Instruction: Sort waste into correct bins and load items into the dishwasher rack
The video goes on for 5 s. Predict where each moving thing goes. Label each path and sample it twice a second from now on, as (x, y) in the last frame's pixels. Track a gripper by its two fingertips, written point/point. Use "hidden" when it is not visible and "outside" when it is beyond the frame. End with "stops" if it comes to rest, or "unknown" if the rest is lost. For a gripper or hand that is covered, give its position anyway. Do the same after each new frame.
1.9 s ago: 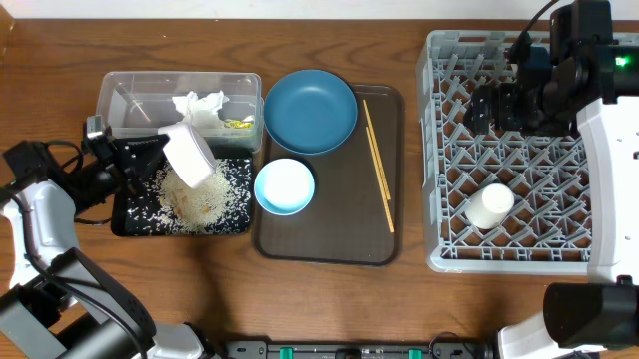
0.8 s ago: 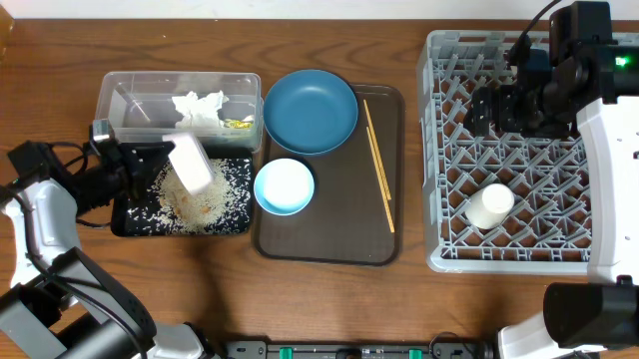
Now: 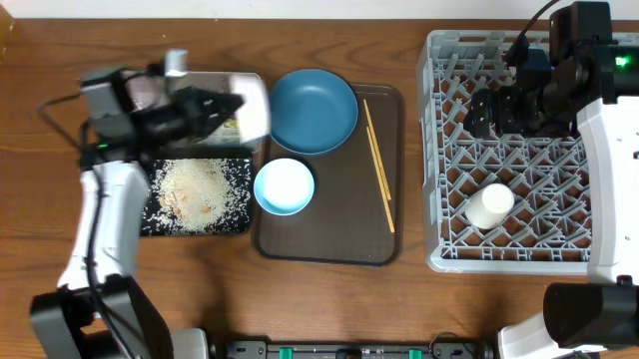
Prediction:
pale pink bowl: (251, 108) (335, 129) (332, 151) hidden (350, 207) (350, 208) (350, 208) (348, 204) (346, 197) (345, 192) (385, 115)
robot's left gripper: (247, 97)/(247, 97) (335, 120)/(336, 120) (344, 143)/(345, 143) (362, 189)/(363, 190) (365, 211)/(372, 217) (322, 167)/(350, 177) (231, 145)/(262, 142) (229, 147)/(260, 143) (229, 147)/(260, 143) (222, 144)/(254, 139) (165, 141)/(196, 129)
robot's right gripper: (466, 125)/(520, 125) (466, 125)/(520, 125) (466, 125)/(520, 125) (466, 125)/(520, 125) (466, 125)/(520, 125) (440, 96)/(487, 98) (340, 153)/(374, 144) (350, 193)/(373, 187) (362, 191)/(371, 189) (373, 186)/(373, 186) (438, 101)/(438, 101)

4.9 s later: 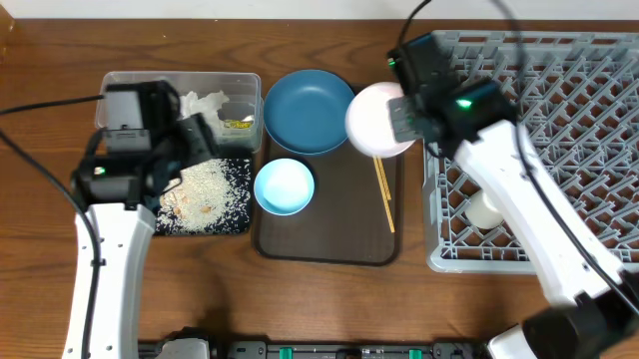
pale pink bowl: (381, 120) (397, 99) (442, 72) (494, 50) (478, 51) (493, 53) (483, 57) (474, 64) (467, 78) (460, 92) (455, 100)
robot's left gripper: (178, 140)/(209, 130) (160, 142)/(191, 130) (155, 145)/(196, 127) stops
robot's right gripper: (419, 112)/(419, 112) (436, 90)/(436, 90) (453, 78)/(453, 78) (514, 48)/(514, 48) (495, 39)/(495, 39) (509, 39)/(509, 39) (503, 43)/(503, 43) (469, 48)/(476, 41) (448, 58)/(470, 34) (409, 60)/(437, 34) (278, 153)/(306, 138)

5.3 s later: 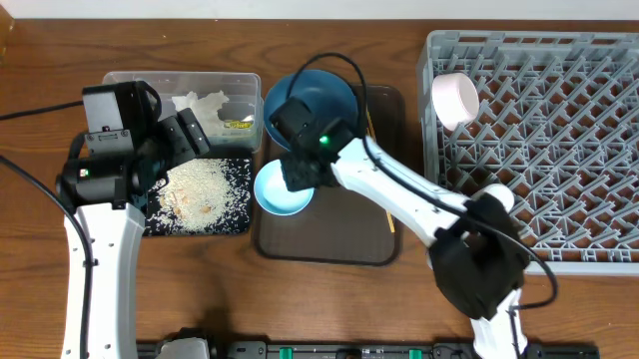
light blue bowl: (284, 186) (286, 190) (290, 193) hidden (521, 124) (512, 130) (502, 138) (500, 139) (500, 137) (484, 151) (471, 162)
robot's right gripper: (297, 178)/(315, 175) (310, 185)/(318, 184) (321, 190)/(321, 190) (398, 136)/(398, 136) (537, 123)/(537, 123) (524, 116)/(524, 116) (501, 120)/(501, 120) (508, 118)/(508, 118) (503, 118)/(503, 118) (470, 131)/(473, 127) (456, 144)/(481, 108)

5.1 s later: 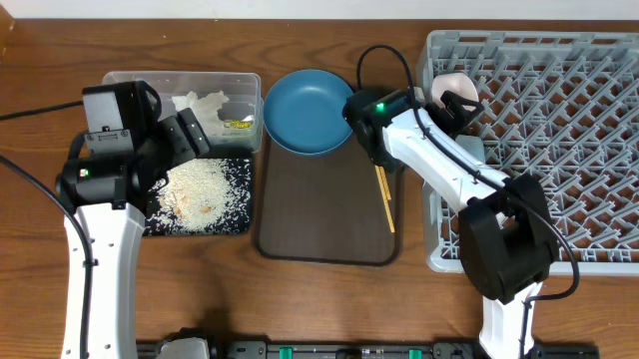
dark blue plate: (310, 112) (310, 112) (310, 117) (310, 122) (307, 134) (309, 138) (418, 73) (547, 56) hidden (617, 85) (604, 80)
robot's right gripper: (455, 144)/(481, 107) (393, 127)/(429, 93) (322, 126)/(348, 119) (344, 133)/(363, 136) (352, 139)/(352, 139) (357, 131)/(357, 131) (492, 50)/(492, 50) outside outside outside (618, 39)/(630, 29)

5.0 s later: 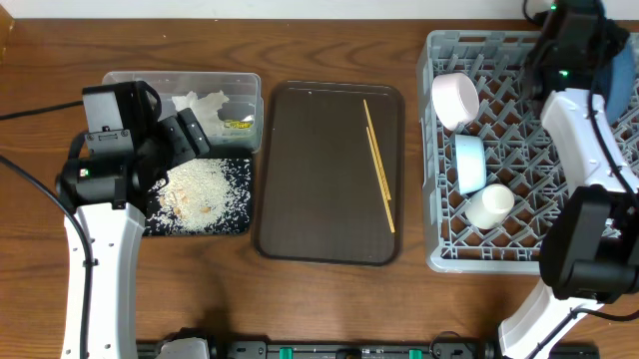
dark blue plate: (604, 80) (589, 81) (549, 101) (536, 108) stops
wooden chopstick: (377, 150) (377, 150) (377, 150) (377, 150) (377, 150) (377, 150) (377, 150) (377, 150) (380, 152) (382, 145) (405, 130)
wooden chopstick: (380, 179) (380, 179) (380, 179) (380, 179) (380, 179) (380, 179) (380, 179) (374, 182) (353, 187) stops
robot's right gripper: (618, 39)/(630, 29) (583, 39)/(628, 1) (541, 10)/outside (428, 58)/(477, 27) (342, 123)/(371, 111) (360, 141)/(378, 136) (376, 142)/(392, 138) (376, 144)/(392, 141) (384, 153)/(385, 153) (383, 156)/(383, 156) (397, 116)/(397, 116)

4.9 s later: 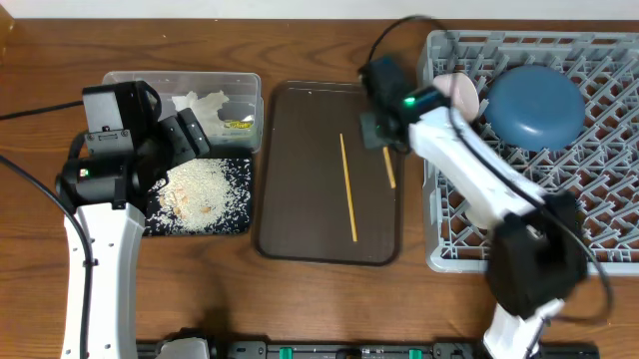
wooden chopstick: (382, 133) (496, 120) (552, 133) (569, 181) (565, 193) stops
robot's right gripper: (385, 128)/(385, 128) (501, 111)/(501, 111) (559, 130)/(559, 130) (580, 177)/(580, 177) (562, 153)/(575, 201) (505, 106)/(551, 135) (359, 135)/(409, 131) (326, 154)/(353, 144) (330, 172)/(351, 162) (345, 186)/(356, 181) (356, 193)/(356, 193)

